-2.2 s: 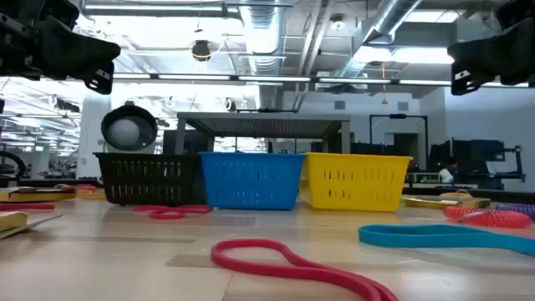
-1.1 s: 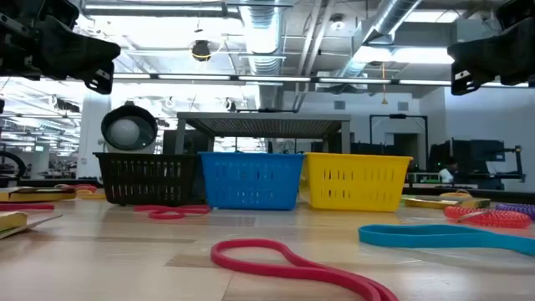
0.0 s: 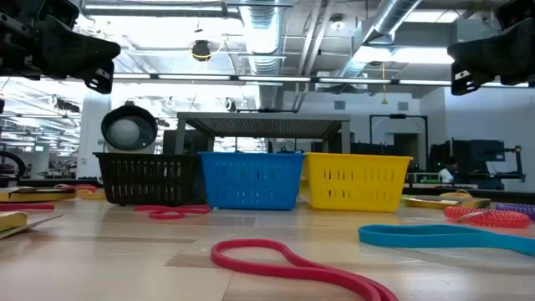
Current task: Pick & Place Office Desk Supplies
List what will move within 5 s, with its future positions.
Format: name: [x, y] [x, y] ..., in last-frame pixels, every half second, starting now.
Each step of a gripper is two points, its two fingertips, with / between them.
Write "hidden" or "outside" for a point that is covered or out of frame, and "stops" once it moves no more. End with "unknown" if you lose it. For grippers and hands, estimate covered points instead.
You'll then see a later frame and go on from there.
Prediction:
robot's left gripper: [119, 49]/[119, 49] [119, 19]/[119, 19] [125, 46]/[125, 45] [136, 9]/[136, 8] outside outside outside [159, 1]/[159, 0] [160, 6]/[160, 5] stops
robot's right gripper: [448, 54]/[448, 54] [448, 54]/[448, 54] outside [438, 16]/[438, 16] [430, 37]/[426, 42] [382, 108]/[377, 116] [403, 160]/[398, 158] [408, 195]/[405, 189] [405, 204]/[403, 200] [402, 203]/[402, 202] [411, 201]/[411, 201]

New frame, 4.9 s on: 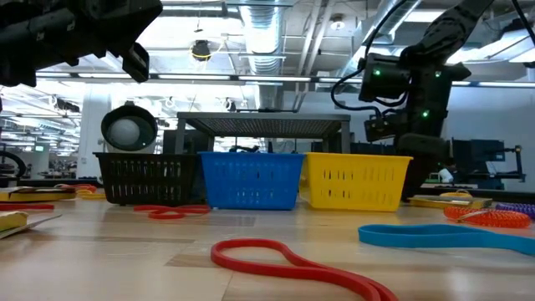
green spiral coil band: hidden [405, 173] [371, 114] [334, 50] [307, 8] [300, 5] [295, 6] [274, 6] [263, 1] stops
robot's left gripper: [160, 6]/[160, 6] [160, 6]/[160, 6] [158, 5]/[158, 5] [192, 11]/[186, 3] [251, 26]/[243, 9] [267, 7]/outside outside outside [266, 11]/outside outside outside
robot's right gripper: [406, 202]/[406, 202] [405, 169]/[405, 169] [386, 76]/[386, 76] [347, 9]/[347, 9] outside outside outside outside outside outside outside

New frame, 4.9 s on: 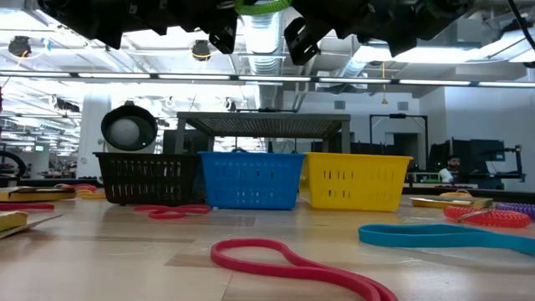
green spiral coil band: [262, 4] [250, 4] [238, 4] [226, 5] [216, 10] [206, 10] [183, 35] [185, 70] [187, 104] [180, 139] [176, 149]
robot's left gripper: outside outside outside outside [217, 5]/[215, 2] [208, 9]/[206, 7] [185, 31]/[183, 28] [192, 69]/[190, 66] [194, 98]/[193, 95] [184, 136]/[183, 133] [180, 149]/[179, 147]
robot's right gripper: outside outside outside/[275, 13] [348, 9]/[329, 38] outside/[333, 25] outside outside outside/[401, 18] outside/[401, 23] stops

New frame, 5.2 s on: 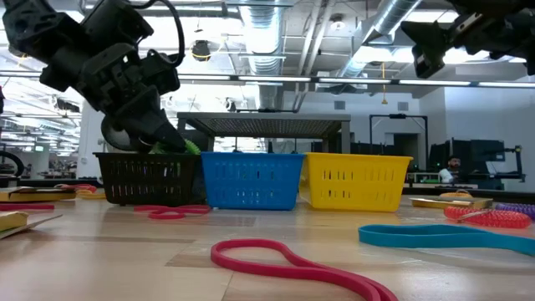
robot's left gripper: [184, 148]/[183, 146] [179, 154]/[178, 152] [178, 155]/[177, 152] [179, 158]/[177, 154] [189, 159]/[187, 152] [173, 136]/[167, 122] [122, 155]/[118, 145] [95, 162]/[91, 152] [76, 182]/[73, 172] [101, 181]/[98, 169] [104, 175]/[100, 162]
robot's right gripper: outside/[401, 25] [426, 7]/[396, 38] [416, 16]/[387, 47] stops

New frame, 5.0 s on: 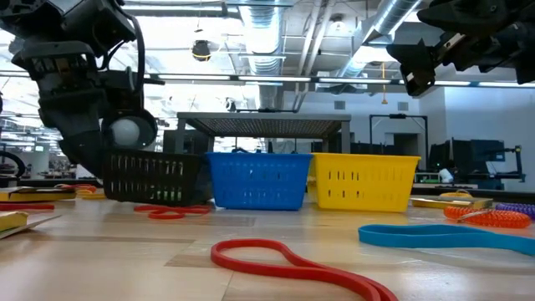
robot's left gripper: [104, 175]/[100, 162] [42, 177]/[37, 159] [85, 96]/[75, 71] [162, 24]/[150, 7] [186, 34]/[182, 25] [189, 41]/[185, 33] stops
robot's right gripper: [415, 17]/[387, 49] [415, 17]/[387, 49] [414, 16]/[386, 47] [390, 24]/[371, 52] [407, 118]/[410, 127] [444, 181]/[456, 176] [433, 184]/[446, 180] [445, 194]/[460, 192] [431, 192]/[447, 192] [427, 192]/[443, 192] [435, 208]/[452, 206]

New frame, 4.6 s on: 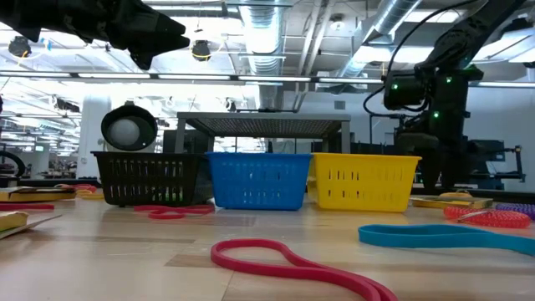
yellow rubber band: [456, 196] [454, 196] [453, 195] [448, 193] [431, 181] [389, 134] [339, 65] hidden hidden hidden hidden
robot's left gripper: [188, 42]/[185, 32] [188, 45]/[184, 35] [188, 45]/[184, 35] [188, 45]/[184, 35] [188, 45]/[184, 35] [188, 45]/[184, 34] [183, 30]/[174, 16] outside outside outside outside
robot's right gripper: [428, 194]/[445, 194] [433, 206]/[450, 204] [435, 205]/[443, 204] [437, 203]/[438, 203] [419, 182]/[419, 182] [376, 131]/[376, 131] outside outside outside outside outside

